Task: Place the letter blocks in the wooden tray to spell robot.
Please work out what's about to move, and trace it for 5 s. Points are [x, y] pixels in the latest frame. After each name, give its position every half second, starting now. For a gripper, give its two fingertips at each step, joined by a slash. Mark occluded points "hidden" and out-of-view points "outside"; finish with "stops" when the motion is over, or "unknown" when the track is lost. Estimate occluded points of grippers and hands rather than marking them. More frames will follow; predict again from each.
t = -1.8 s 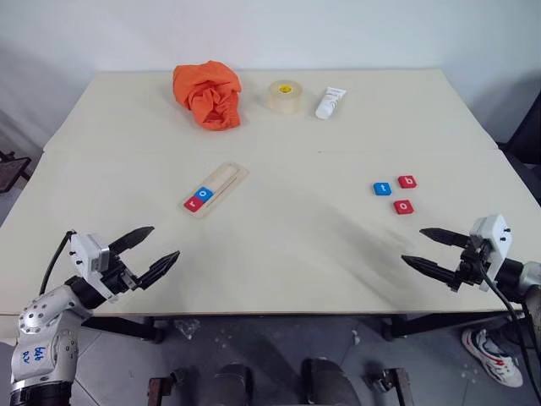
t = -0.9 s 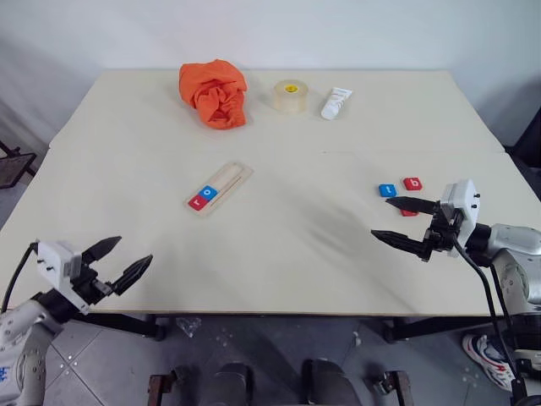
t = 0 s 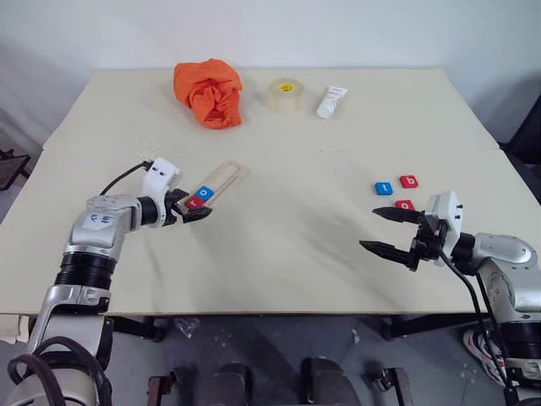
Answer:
left gripper: [189, 194]/[212, 210] [192, 192]/[214, 210] [196, 196]/[210, 207] [197, 198]/[208, 206] [198, 199]/[208, 207] [200, 198]/[211, 206] [193, 184]/[217, 203] [205, 192]/[227, 208] [207, 190]/[227, 204] [201, 178]/[222, 195] [195, 187]/[215, 201]

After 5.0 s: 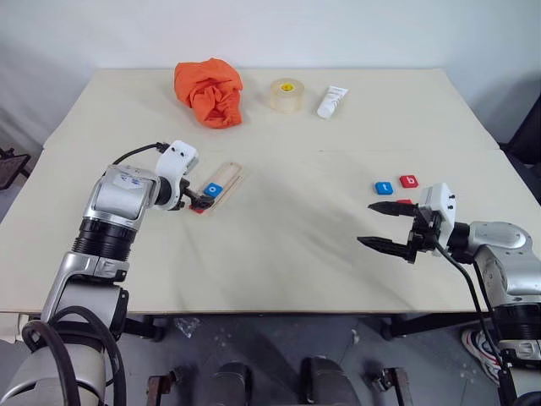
wooden tray: [219, 190] [218, 190] [219, 190] [227, 192] [268, 207] [311, 233] [324, 246] stops
red letter r block: [200, 206] [200, 206] [200, 205] [205, 205] [240, 214] [278, 233] [290, 242] stops
blue letter o block: [213, 190] [212, 190] [212, 190] [220, 191] [261, 205] [302, 230] [314, 242] stops
left gripper: [195, 187]/[215, 201] [194, 191]/[215, 207] [196, 195]/[216, 210] [203, 197]/[222, 213] [235, 208]/[252, 228] [273, 227]/[285, 251] [288, 232]/[301, 260] [272, 203]/[282, 239] [245, 195]/[252, 234] [240, 200]/[248, 239] [234, 204]/[243, 243]
right gripper: [368, 206]/[356, 238] [368, 205]/[356, 236] [368, 204]/[356, 236] [369, 203]/[358, 235] [376, 209]/[364, 241] [391, 219]/[377, 251] [402, 222]/[385, 254] [422, 212]/[397, 235] [443, 207]/[410, 220] [452, 200]/[418, 211] [462, 193]/[427, 202]

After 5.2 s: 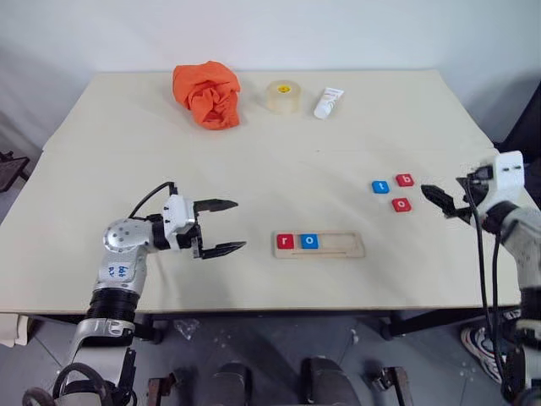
red letter b block: [405, 180] [407, 180] [401, 178] [402, 178] [402, 178] [408, 171] [411, 202] [408, 244] [404, 248] [401, 251] [405, 254]
left gripper: [238, 204]/[247, 243] [245, 212]/[251, 252] [245, 210]/[253, 250] [244, 210]/[253, 250] [245, 208]/[254, 249] [243, 209]/[253, 250] [247, 215]/[255, 255] [252, 222]/[257, 261] [253, 222]/[258, 262] [254, 222]/[259, 262] [251, 231]/[254, 271]
right gripper: [456, 178]/[421, 186] [424, 169]/[394, 174] [418, 174]/[389, 178] [415, 175]/[386, 178] [412, 178]/[392, 181] [418, 173]/[401, 175] [421, 204]/[402, 207] [419, 247]/[399, 250] [420, 247]/[399, 261] [421, 246]/[400, 273] [407, 238]/[397, 268]

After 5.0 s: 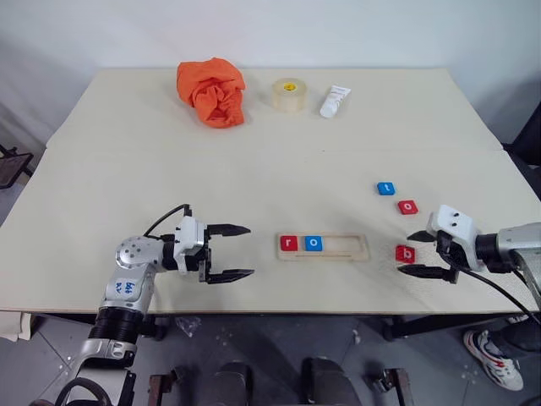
red letter b block: [405, 254] [402, 251] [352, 239] [338, 240] [331, 242] [334, 244] [330, 243] [329, 243] stops
right gripper: [407, 238]/[397, 268] [403, 242]/[398, 259] [352, 230]/[351, 249] [337, 230]/[336, 248] [330, 232]/[330, 250] [335, 222]/[336, 252] [348, 242]/[347, 245] [355, 237]/[352, 243] [367, 227]/[362, 237] [409, 221]/[394, 238] [452, 223]/[426, 239]

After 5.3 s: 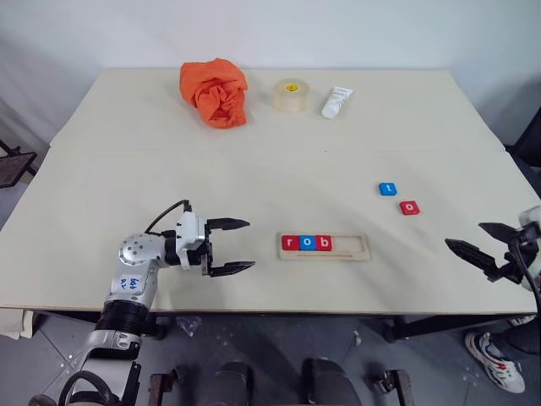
red letter o block: [409, 207] [408, 207] [407, 213] [407, 222] [391, 248] [391, 248] [391, 248] [389, 242] [356, 238] [336, 239] [340, 239]
right gripper: [478, 224]/[445, 239] [435, 201]/[403, 210] [423, 207]/[396, 213] [419, 219]/[397, 224] [402, 242]/[380, 244] [402, 241]/[371, 258] [394, 233]/[376, 260] [388, 231]/[379, 250] [352, 229]/[350, 246] [331, 230]/[331, 248] [335, 229]/[334, 247]

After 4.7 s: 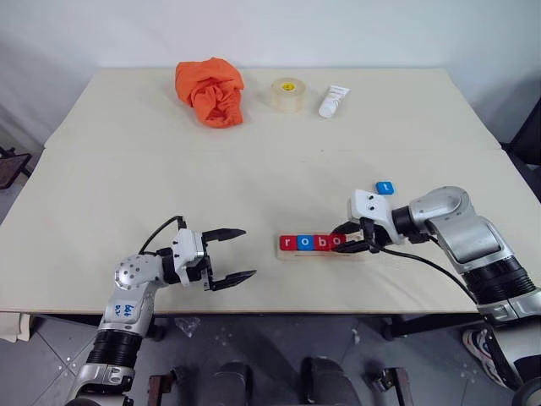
blue letter t block: [385, 188] [383, 187] [383, 187] [383, 187] [385, 188] [385, 188] [385, 188] [383, 190] [382, 197] [382, 209] [386, 246]
right gripper: [332, 232]/[331, 249] [333, 228]/[334, 251] [338, 231]/[339, 252] [347, 239]/[347, 242] [372, 229]/[365, 241] [429, 219]/[405, 242] [434, 204]/[404, 220] [408, 181]/[379, 192] [398, 191]/[374, 198] [391, 204]/[370, 209] [396, 235]/[369, 239]

